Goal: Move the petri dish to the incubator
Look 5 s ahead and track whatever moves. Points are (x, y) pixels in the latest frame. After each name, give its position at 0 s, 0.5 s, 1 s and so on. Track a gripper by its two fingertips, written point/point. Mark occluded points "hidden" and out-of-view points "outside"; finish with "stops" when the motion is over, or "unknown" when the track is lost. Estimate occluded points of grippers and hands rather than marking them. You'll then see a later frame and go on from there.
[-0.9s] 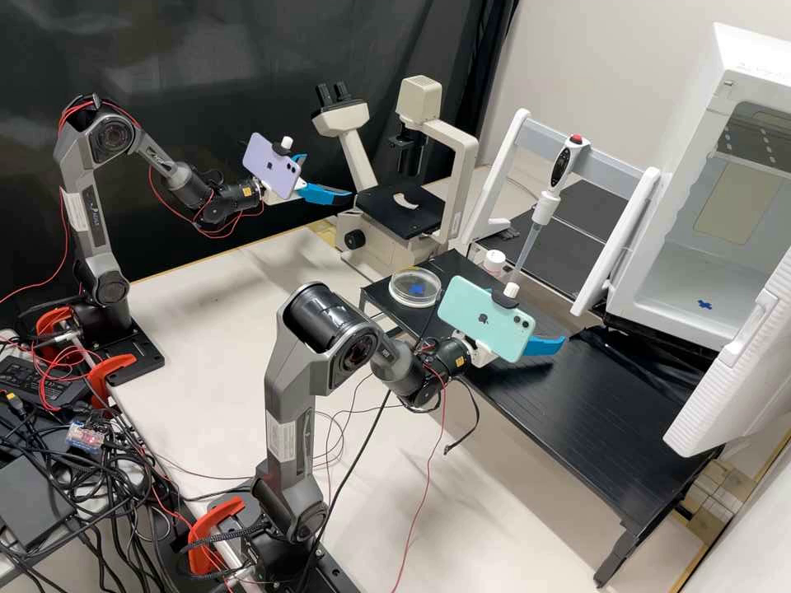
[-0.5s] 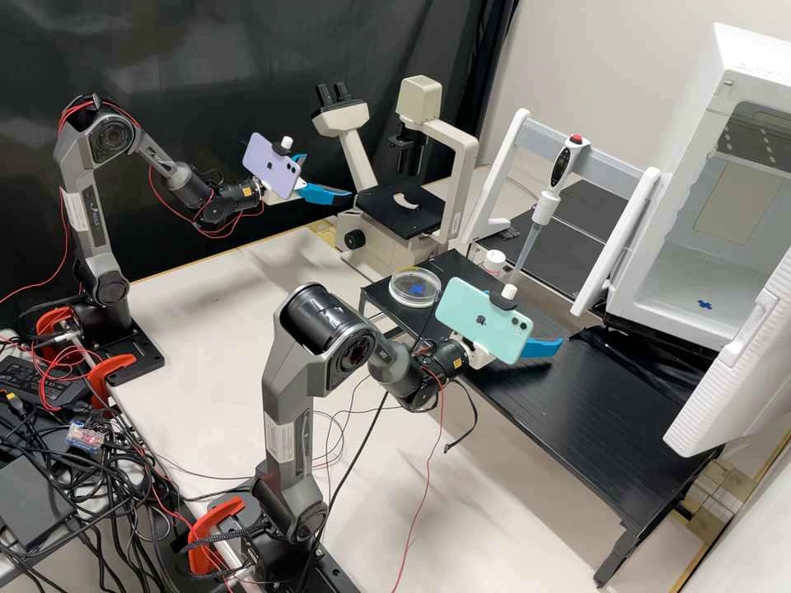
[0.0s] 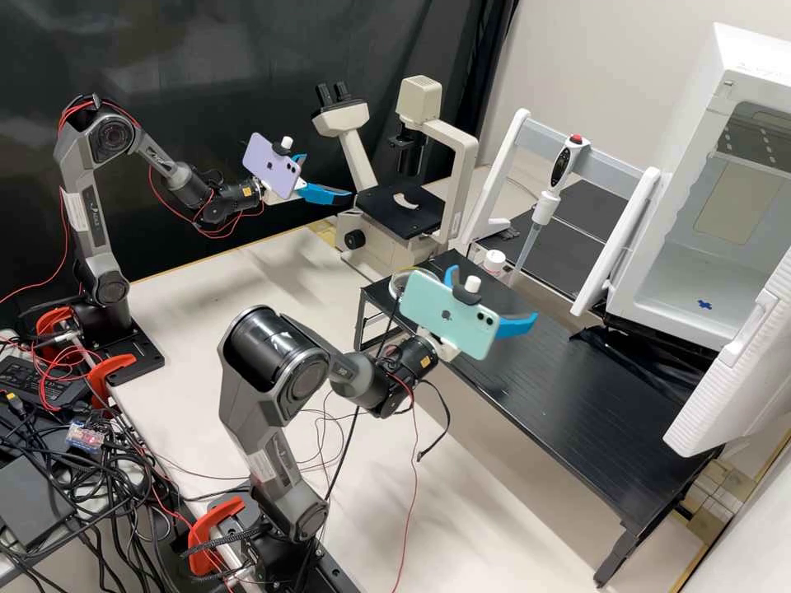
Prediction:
clear petri dish: (415, 288) (415, 288) (415, 288) (415, 288) (415, 288) (415, 288) (415, 288) (416, 287) (430, 288) (500, 302) (569, 315)
robot's right gripper: (535, 318)/(471, 275) (463, 283)/(394, 259) (444, 300)/(395, 283) (451, 300)/(402, 282) (457, 302)/(391, 278) (458, 298)/(393, 273) (448, 293)/(400, 274) (448, 293)/(400, 275) (448, 296)/(400, 278) (498, 319)/(450, 293) (592, 351)/(543, 311)

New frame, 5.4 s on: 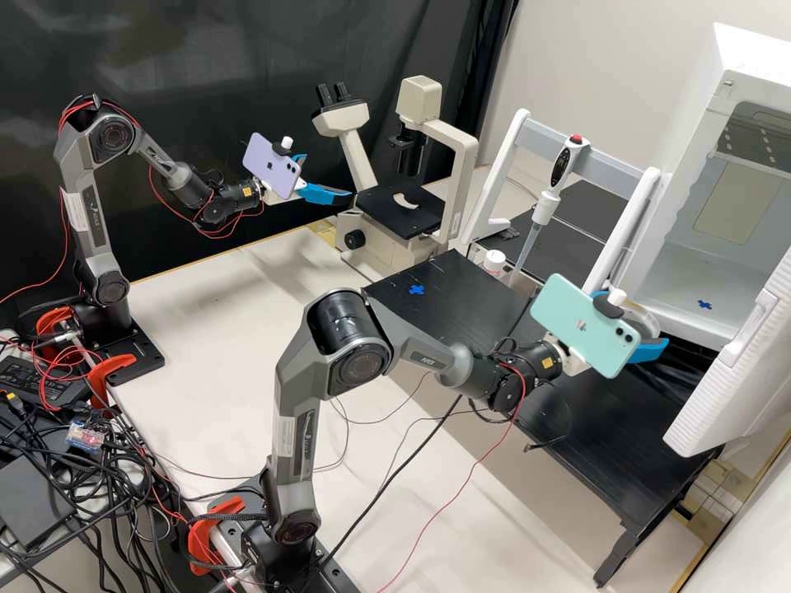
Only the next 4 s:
clear petri dish: (624, 326) (664, 311) (688, 299) (696, 298) (702, 302) stops
robot's right gripper: (665, 345)/(615, 303) (724, 339)/(676, 294) (731, 317)/(684, 276) (740, 317)/(693, 280) (742, 320)/(695, 283) (745, 329)/(683, 280) (734, 338)/(673, 290) (735, 352)/(673, 295) (700, 358)/(635, 292)

